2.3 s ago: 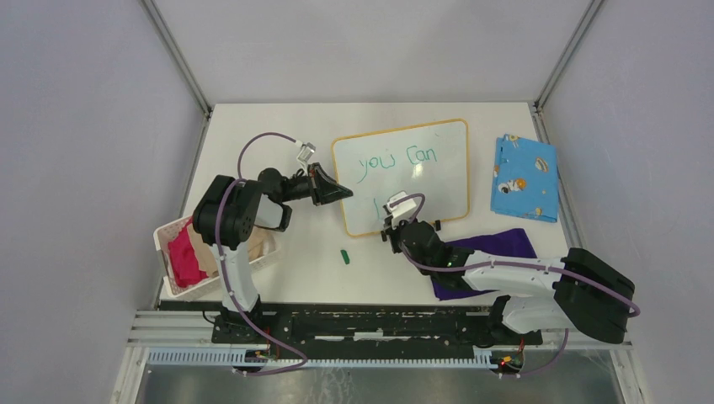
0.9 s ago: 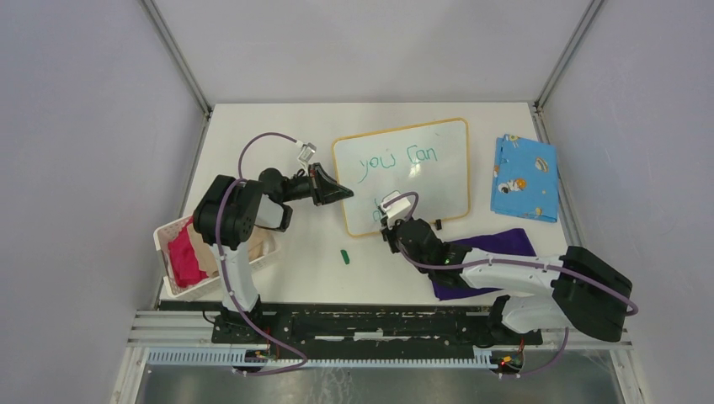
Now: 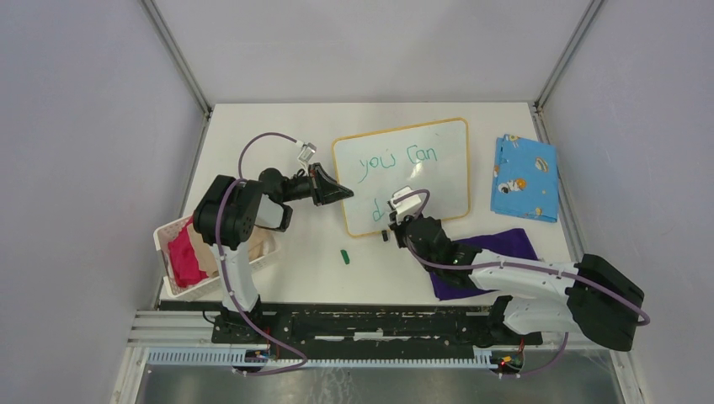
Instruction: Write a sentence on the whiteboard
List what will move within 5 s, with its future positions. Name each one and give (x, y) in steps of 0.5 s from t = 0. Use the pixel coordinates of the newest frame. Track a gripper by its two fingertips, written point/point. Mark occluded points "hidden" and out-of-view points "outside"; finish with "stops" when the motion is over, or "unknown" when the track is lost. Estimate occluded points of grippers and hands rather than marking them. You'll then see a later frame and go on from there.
white marker with green tip: (393, 217) (392, 220) (399, 219) (398, 211) (396, 213) (400, 217) (417, 207) (420, 204) (421, 204) (421, 212) (424, 216)
robot's right gripper: (393, 217)/(395, 216) (392, 219)/(394, 217) (399, 219)/(401, 218) (399, 211)/(401, 210) (395, 213)/(397, 212) (396, 222)/(398, 220) (418, 202)/(421, 201) (420, 203)/(422, 202) (418, 203)/(420, 202) (418, 212)/(420, 211) (422, 216)/(424, 215)

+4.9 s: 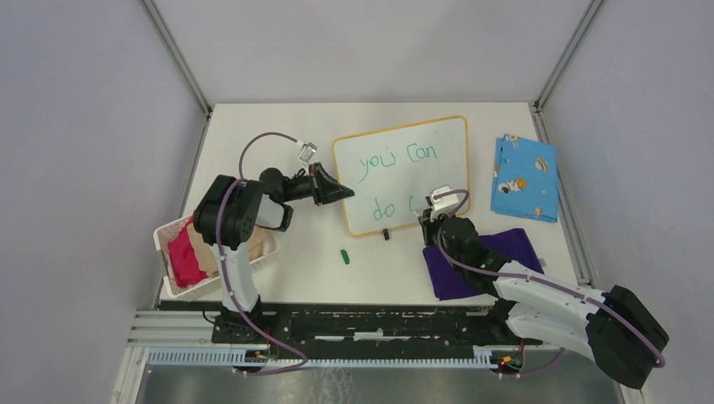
white marker with green tip: (424, 217) (421, 215) (417, 212) (420, 212) (428, 209) (428, 202) (427, 197) (429, 208) (430, 217) (430, 210) (430, 204)
robot's right gripper: (421, 216)/(423, 215) (418, 213)/(421, 212) (414, 210)/(416, 209) (416, 209)/(419, 208) (425, 206)/(427, 205) (423, 195)/(426, 194) (424, 193)/(427, 192) (427, 204)/(429, 203) (427, 217)/(430, 216) (426, 209)/(428, 209) (428, 201)/(431, 201)

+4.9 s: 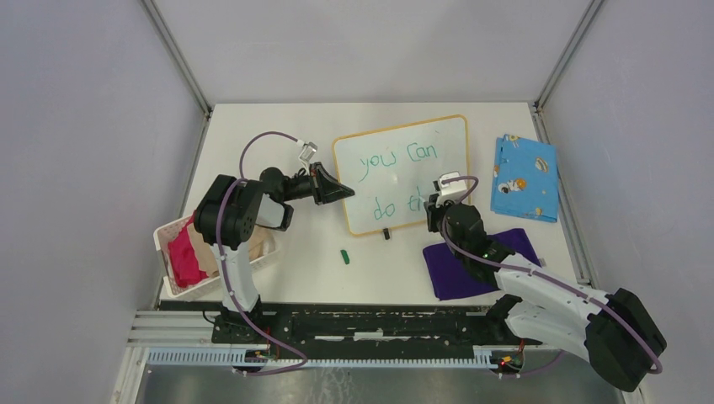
white marker with green tip: (430, 204) (432, 205) (435, 211) (438, 206) (438, 203) (439, 207) (442, 212) (445, 204) stops
robot's right gripper: (427, 202)/(430, 201) (432, 203)/(434, 203) (433, 211)/(436, 211) (436, 205)/(439, 204) (436, 201)/(439, 200) (437, 205)/(440, 204) (439, 210)/(441, 209) (442, 201)/(445, 200) stops

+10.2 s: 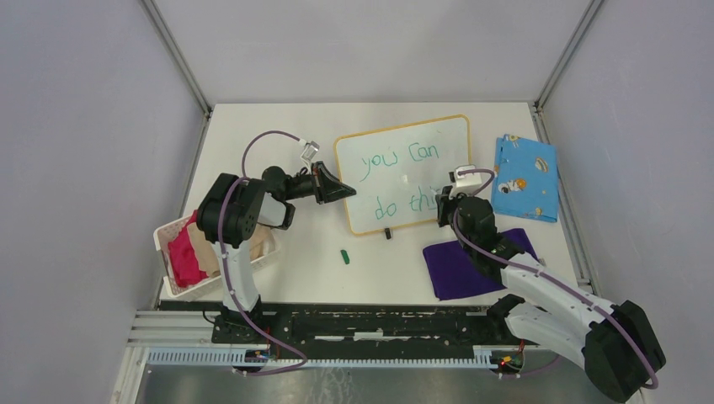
white marker with green tip: (442, 198) (455, 197) (462, 211) (461, 218) stops
robot's right gripper: (439, 195)/(441, 195) (452, 192)/(454, 192) (460, 216)/(462, 216) (458, 215)/(460, 215) (457, 213)/(459, 213) (457, 212)/(459, 212) (457, 213)/(459, 213) (457, 214)/(459, 214) (461, 207)/(464, 207) (456, 212)/(459, 211) (456, 212)/(459, 211)

